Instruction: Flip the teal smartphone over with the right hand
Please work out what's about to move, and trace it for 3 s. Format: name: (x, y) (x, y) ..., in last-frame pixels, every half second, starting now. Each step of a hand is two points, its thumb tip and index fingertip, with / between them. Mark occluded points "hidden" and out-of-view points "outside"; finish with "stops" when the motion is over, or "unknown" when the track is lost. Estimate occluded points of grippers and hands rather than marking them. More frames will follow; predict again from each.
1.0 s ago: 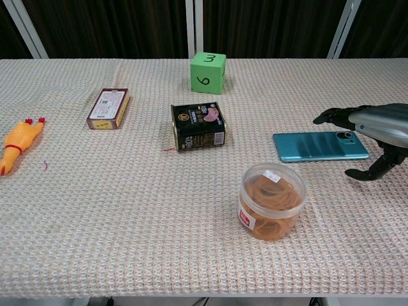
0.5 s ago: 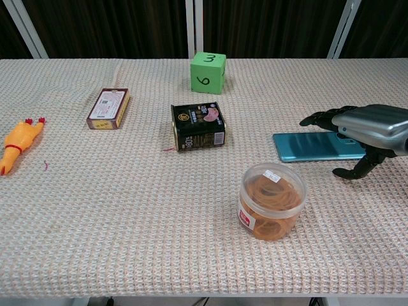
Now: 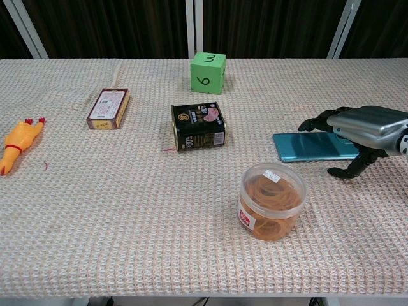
teal smartphone: (321, 146) (319, 146) (317, 145) (317, 142) (331, 136) (333, 138) (325, 138)
right robot hand: (329, 171)/(299, 129) (325, 168)/(299, 133) (319, 164)/(297, 134) (312, 150)/(295, 133) (324, 139)/(307, 122) (329, 148)/(292, 117) (325, 113)/(293, 70)

